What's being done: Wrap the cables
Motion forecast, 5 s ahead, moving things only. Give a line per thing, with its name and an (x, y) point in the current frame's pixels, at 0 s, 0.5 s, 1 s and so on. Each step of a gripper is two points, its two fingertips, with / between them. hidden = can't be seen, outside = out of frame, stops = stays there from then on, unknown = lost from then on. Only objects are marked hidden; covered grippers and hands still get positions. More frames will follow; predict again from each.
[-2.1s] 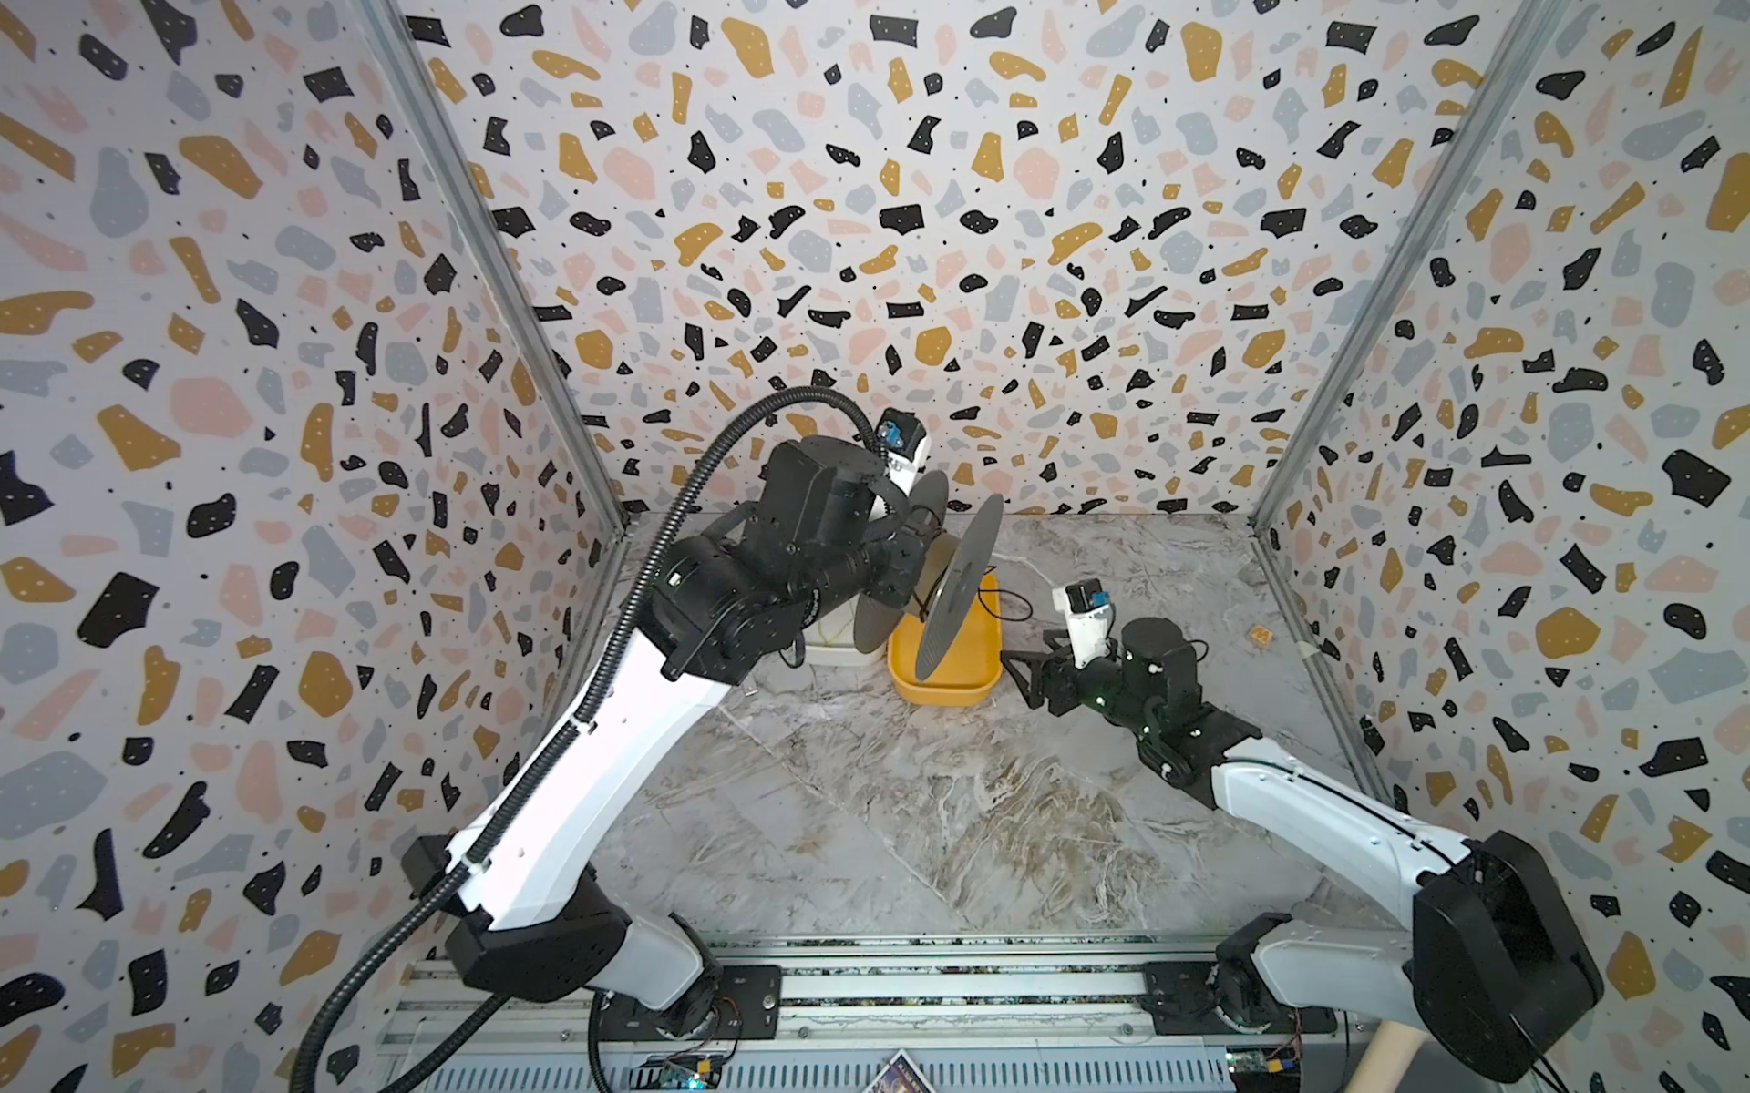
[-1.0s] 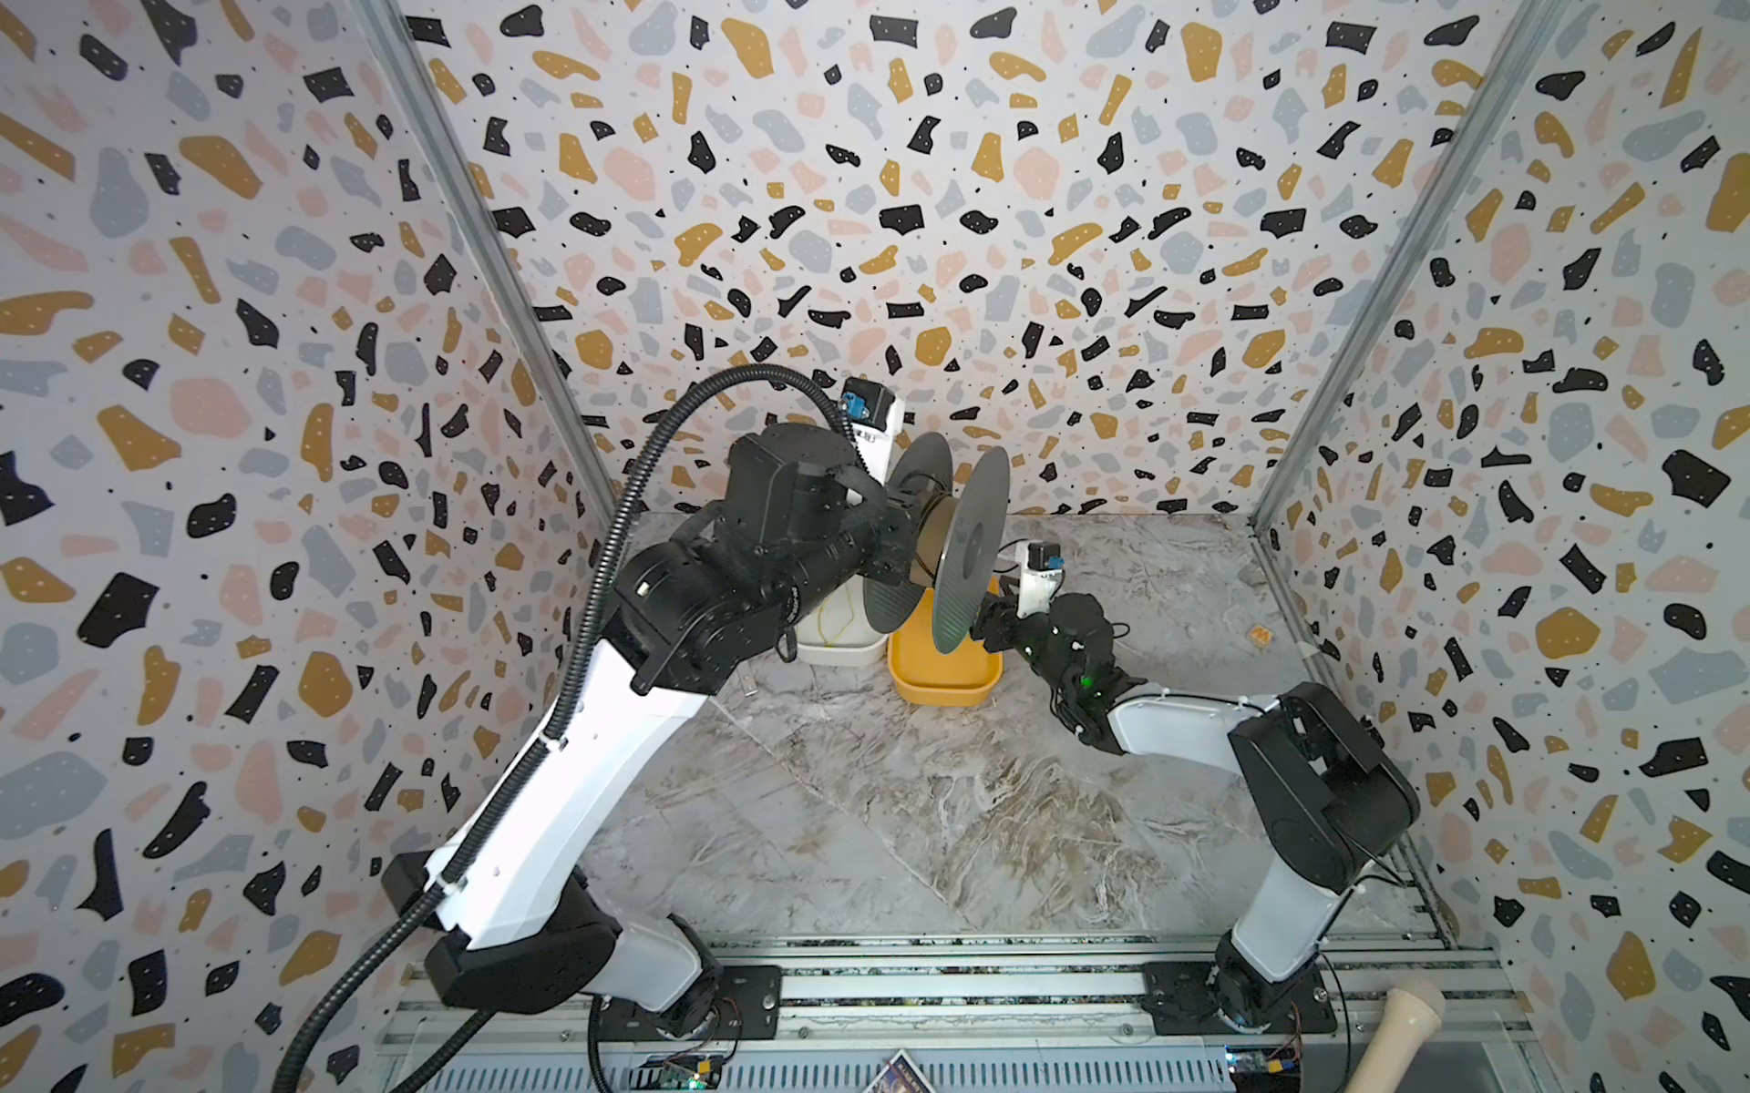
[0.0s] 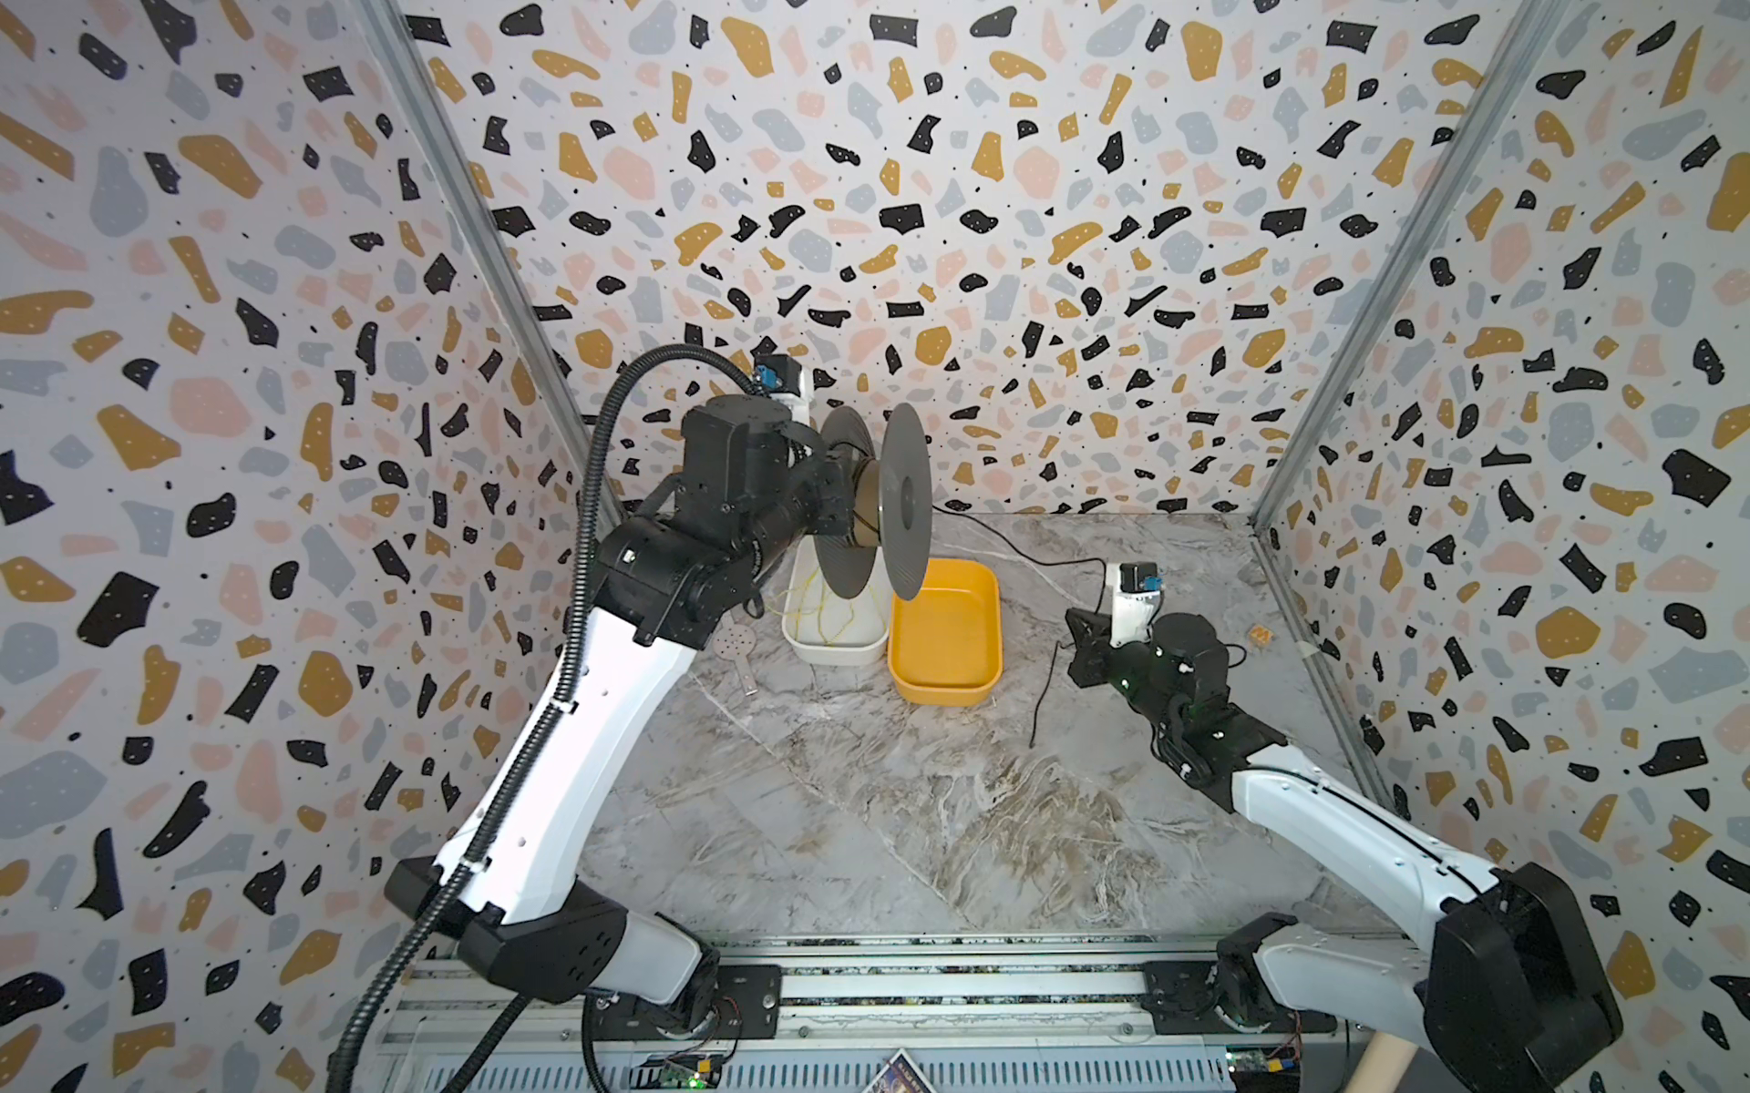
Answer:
grey cable spool: (872, 500) (867, 481) (839, 467) (834, 495) (855, 542) (876, 584) (896, 607) (916, 629) (935, 644) (949, 626) (960, 593)
thin black cable: (1053, 571) (1017, 587) (924, 618) (870, 634) (923, 604) (969, 585) (985, 615) (1001, 645) (1015, 669) (1017, 667) (1023, 656)
robot's left gripper: (834, 464)/(836, 464) (824, 449)/(827, 449) (800, 438)/(801, 437) (796, 467)/(798, 466) (821, 492)/(823, 492) (856, 555)/(858, 556) (873, 592)/(875, 593) (907, 599)/(909, 600) (919, 595)/(921, 596) (928, 577)/(929, 578) (930, 543)/(932, 544)
robot's right gripper: (1068, 613)/(1070, 613) (1050, 669)/(1052, 668) (941, 732)/(943, 731) (863, 749)/(864, 747) (907, 671)/(909, 669) (998, 570)/(1000, 569) (1018, 529)/(1020, 528) (1039, 605)/(1041, 604) (1037, 637)/(1038, 636) (1023, 667)/(1031, 662) (1011, 681)/(1046, 657)

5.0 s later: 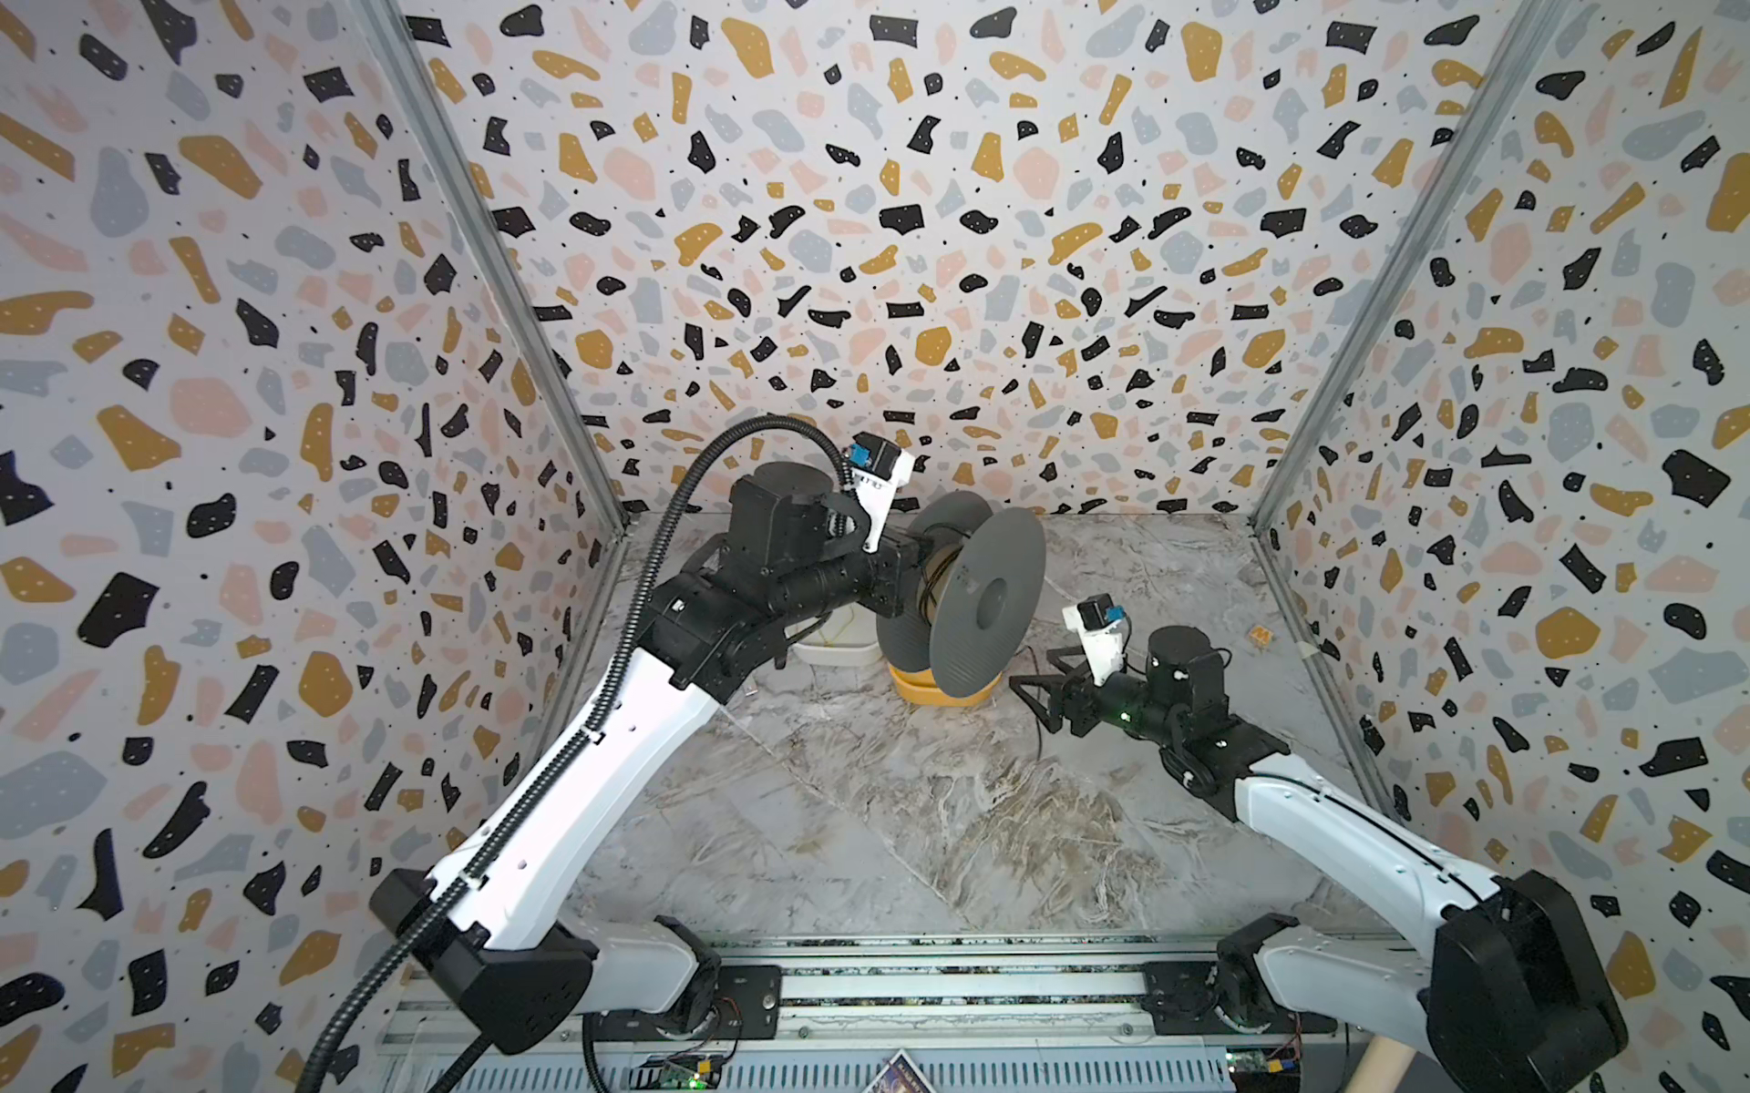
grey cable spool: (960, 593) (965, 587) (978, 554) (975, 529) (967, 522) (959, 515) (939, 501) (910, 515) (900, 541) (907, 597) (918, 622)
thin black cable: (1023, 656) (974, 626) (989, 648) (1013, 636) (991, 634) (970, 632) (957, 621) (894, 646) (894, 645) (943, 635) (964, 616)
robot's left gripper: (930, 543)/(932, 544) (930, 539)/(932, 539) (937, 505)/(939, 506) (929, 485)/(931, 485) (921, 480)/(923, 481) (910, 477)/(912, 478) (893, 469)/(895, 470) (862, 476)/(864, 476) (877, 519)/(879, 519) (883, 548)/(885, 549) (914, 574)/(916, 575)
robot's right gripper: (1011, 681)/(1046, 657) (1018, 695)/(1055, 672) (980, 710)/(1019, 686) (992, 684)/(1038, 671) (989, 689)/(1025, 671) (977, 678)/(998, 668) (978, 657)/(980, 656) (904, 712)/(906, 710) (911, 687)/(913, 685) (986, 606)/(988, 605) (995, 567)/(997, 566)

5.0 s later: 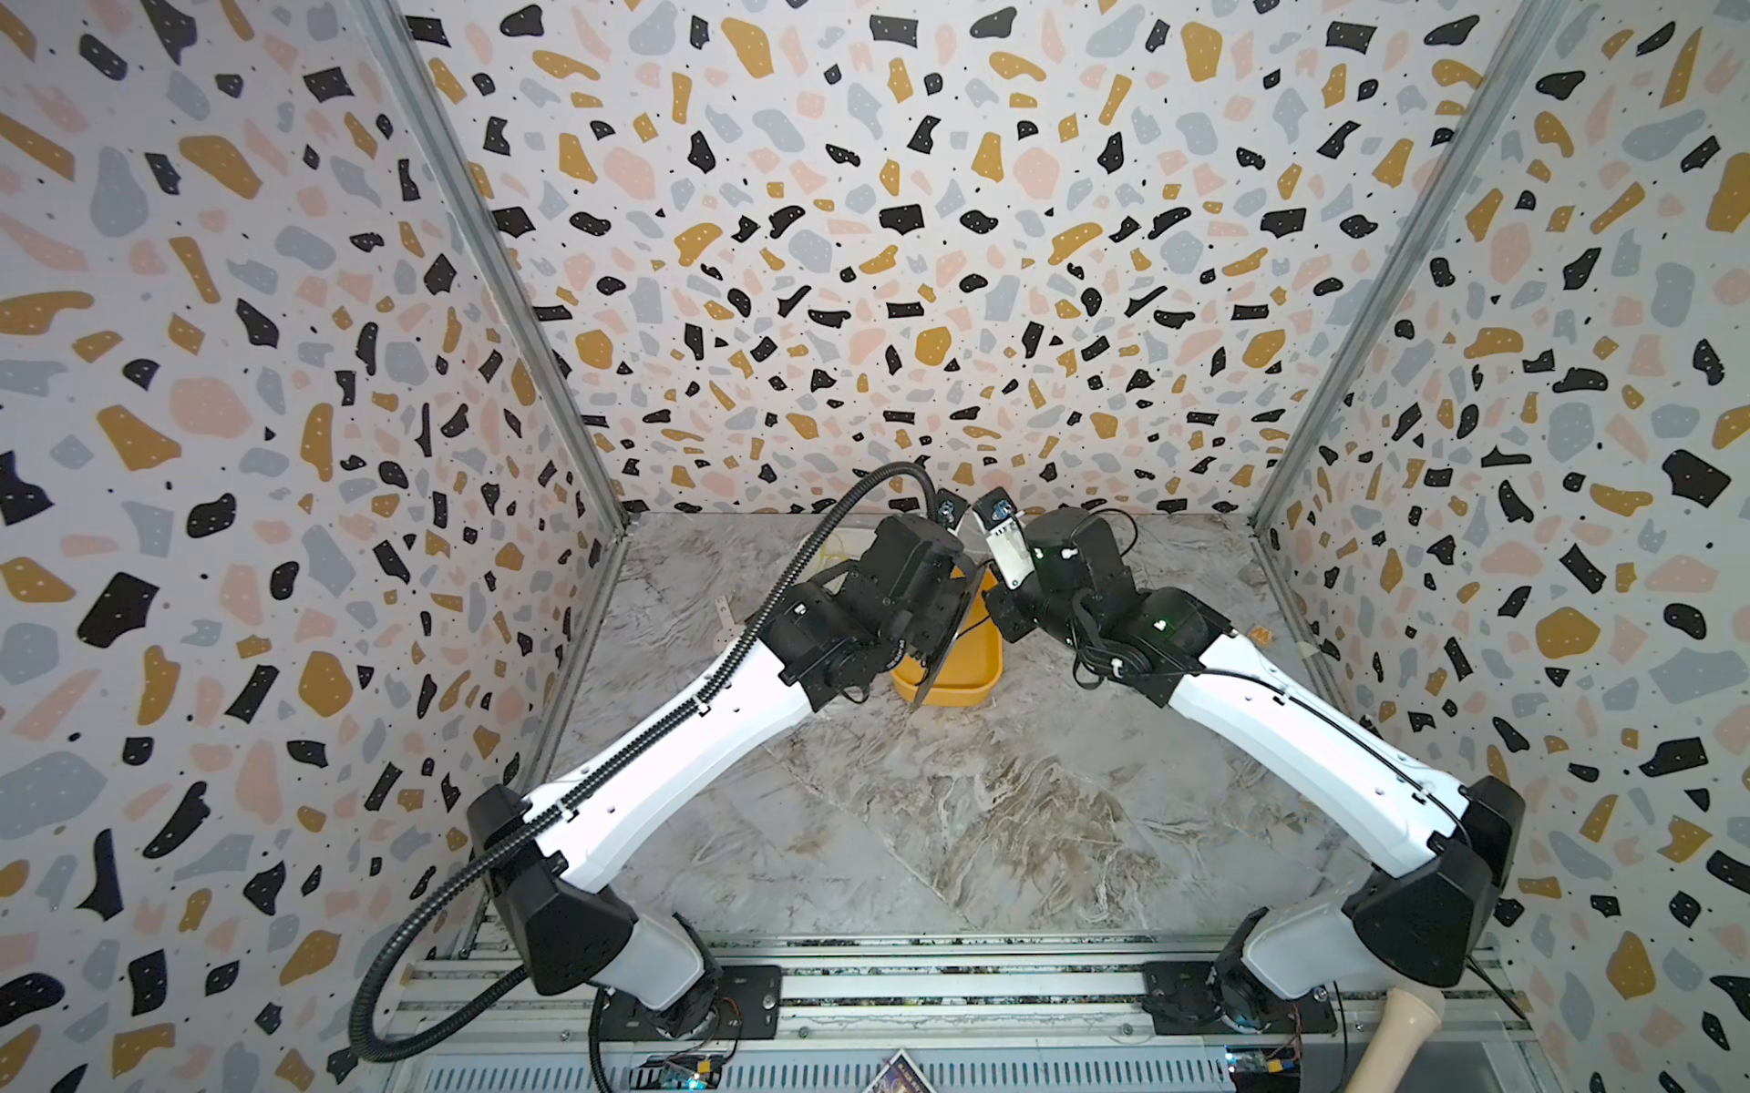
grey cable spool: (919, 623) (924, 634) (922, 637) (924, 628) (924, 624) (923, 620) (920, 617) (914, 611) (890, 624) (876, 651) (910, 680)
thin black cable: (965, 615) (1001, 590) (897, 781) (878, 751) (878, 751) (877, 752) (876, 753) (871, 749) (926, 684) (1001, 605) (1018, 599)
robot's left gripper: (916, 576)/(918, 577) (925, 596)/(927, 597) (930, 594)/(932, 595) (929, 587)/(931, 589) (925, 581)/(927, 582) (928, 579)/(930, 580) (928, 577)/(930, 578) (902, 564)/(903, 565) (880, 574)/(882, 574) (868, 602)/(870, 603) (902, 628)/(904, 630)
robot's right gripper: (996, 566)/(998, 565) (1032, 557)/(1048, 548) (1023, 589)/(1054, 574) (1026, 656)/(1066, 634) (984, 724)/(1012, 710) (958, 743)/(974, 740) (953, 742)/(957, 742) (950, 750)/(952, 749) (966, 651)/(967, 650) (1076, 505)/(1077, 505) (1104, 488)/(1104, 489)

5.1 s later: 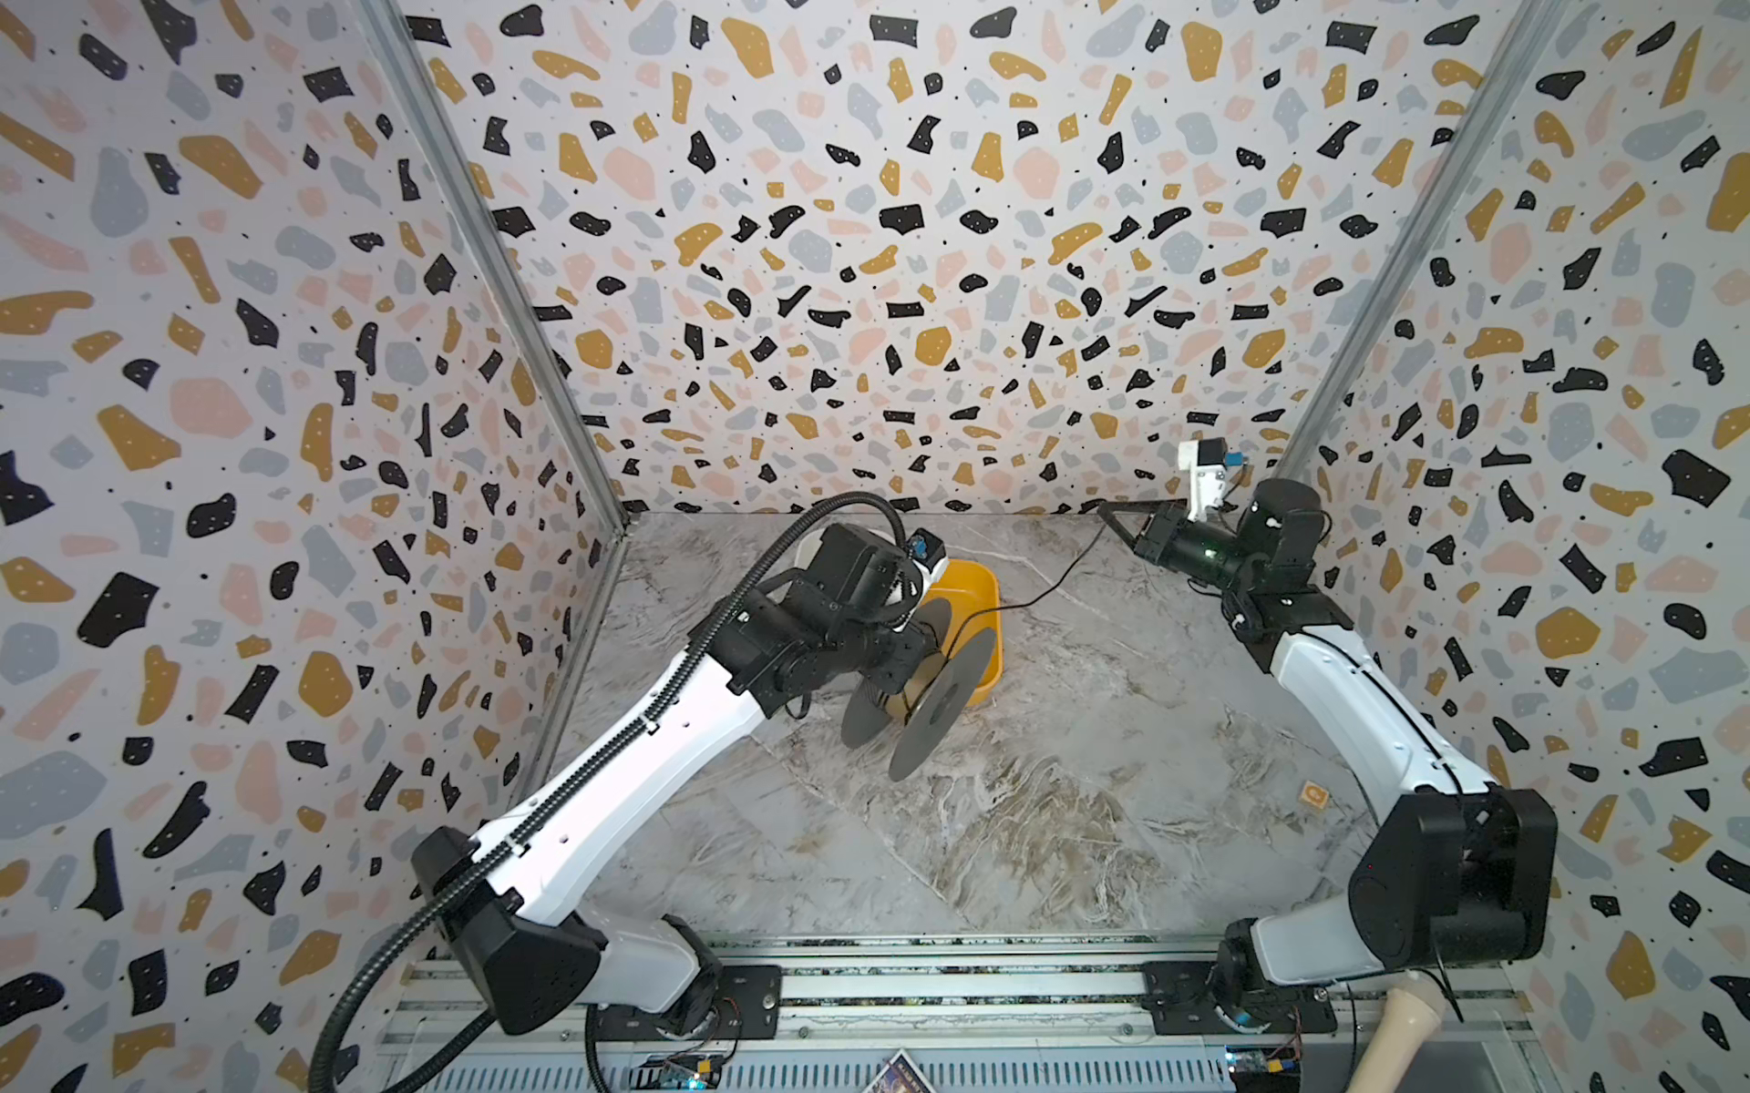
grey cable spool: (919, 686) (957, 634) (945, 611) (936, 599) (940, 622) (953, 622) (976, 628) (988, 668) (994, 674) (997, 659) (994, 627)
thin black cable: (1020, 601) (1001, 637) (958, 617) (925, 604) (931, 613) (937, 608) (946, 618) hidden hidden hidden hidden
robot's left gripper: (912, 635)/(914, 636) (924, 581)/(926, 581) (915, 551)/(917, 551) (903, 566)/(905, 566) (907, 592)/(909, 592) (926, 589)/(928, 589) (943, 601)/(945, 600) (948, 641)/(950, 640) (952, 651)/(953, 651) (955, 633)/(956, 632) (945, 602)/(946, 601)
robot's right gripper: (1100, 508)/(1101, 508) (1078, 618)/(1079, 619) (1017, 678)/(1019, 677) (927, 662)/(929, 661) (895, 640)/(897, 638) (905, 634)/(907, 633) (912, 649)/(913, 647) (935, 676)/(937, 674) (951, 693)/(952, 691) (949, 681)/(954, 675) (946, 672)/(964, 656)

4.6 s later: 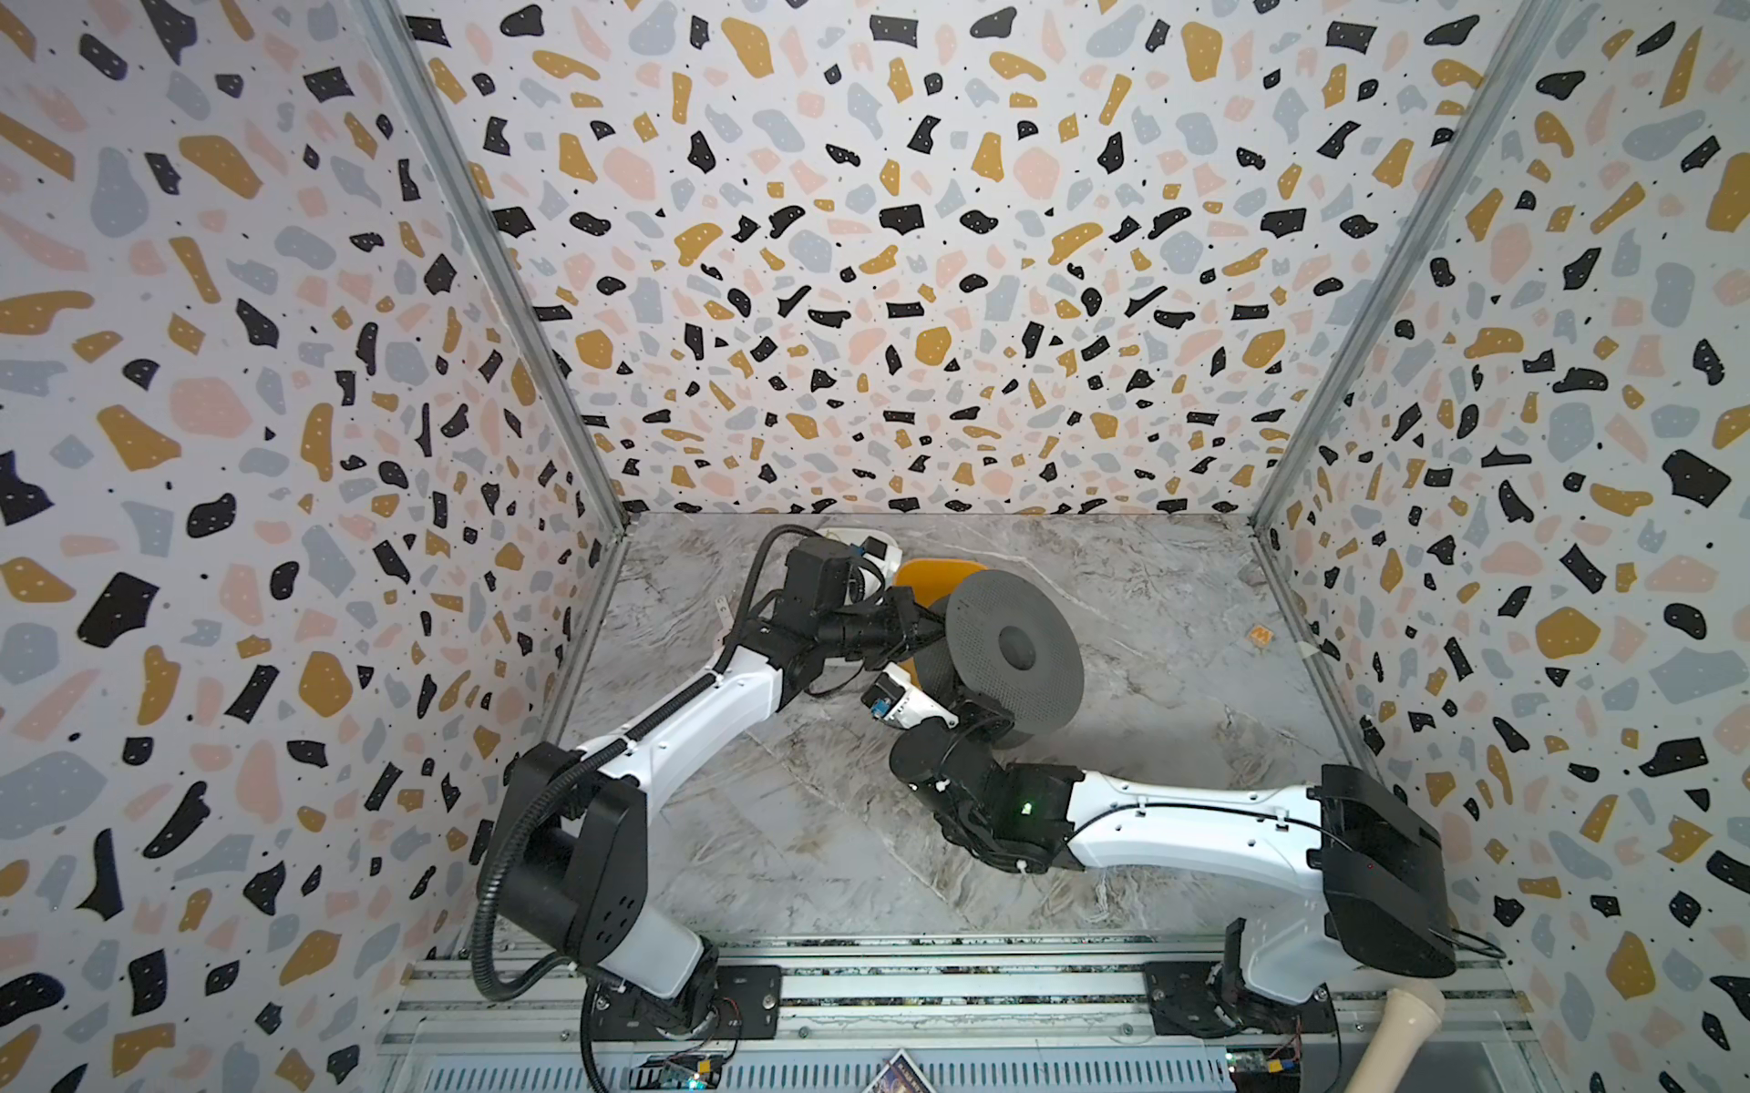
grey cable spool: (998, 656) (994, 619) (1001, 599) (1001, 599) (997, 604) (996, 605) (998, 602) (998, 601) (998, 601) (1001, 601) (1020, 607)
robot's left gripper: (954, 629)/(955, 628) (945, 595)/(946, 594) (952, 570)/(953, 570) (947, 571)/(947, 570) (947, 577)/(948, 577) (949, 584)/(949, 583) (952, 579)/(952, 578) (953, 577)/(954, 577) (953, 581)/(953, 580) (945, 591)/(951, 584) (942, 597)/(949, 588)
robot's right gripper: (948, 679)/(955, 672) (944, 672)/(966, 653) (934, 717)/(972, 676) (1028, 691)/(1066, 652) (1106, 635)/(1123, 632) (1101, 633)/(1101, 640) (1078, 620)/(1076, 628) (1065, 608)/(1063, 614) (1061, 604)/(1060, 606) (1065, 600)/(1064, 601) (1081, 605)/(1080, 607)

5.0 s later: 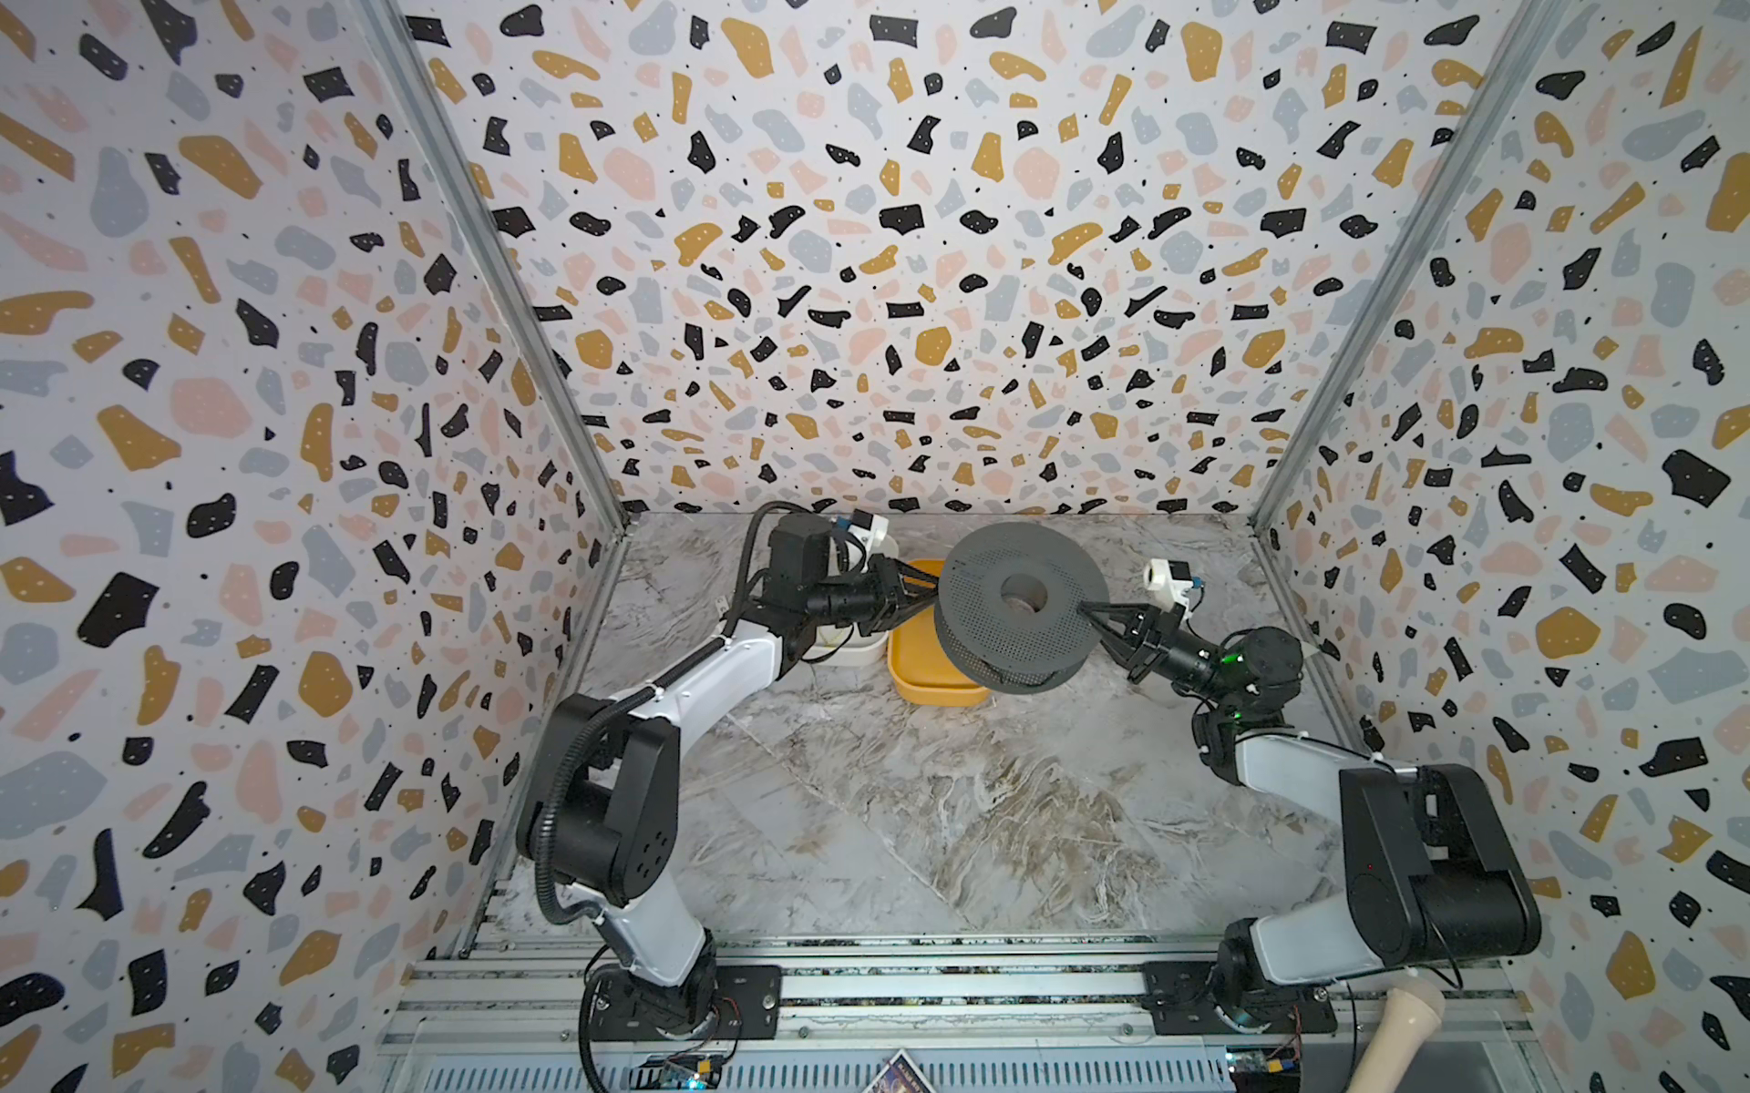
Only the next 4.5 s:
grey cable spool: (1020, 607) (1056, 615) (1093, 623) (1100, 639) (1088, 662) stops
robot's left gripper: (942, 597)/(949, 588) (926, 621)/(948, 602) (903, 616)/(945, 596) (890, 634)/(935, 618) (891, 633)/(935, 617) (874, 609)/(925, 594) (756, 607)/(822, 598) (665, 701)/(737, 693) (642, 693)/(715, 675) (628, 695)/(700, 671)
robot's right gripper: (1081, 605)/(1080, 607) (1118, 609)/(1117, 611) (1158, 621)/(1157, 623) (1150, 650)/(1150, 651) (1132, 672)/(1132, 674) (1133, 668)/(1136, 694) (1173, 657)/(1210, 688) (1166, 680)/(1232, 691) (1143, 685)/(1214, 686) (1155, 669)/(1225, 675)

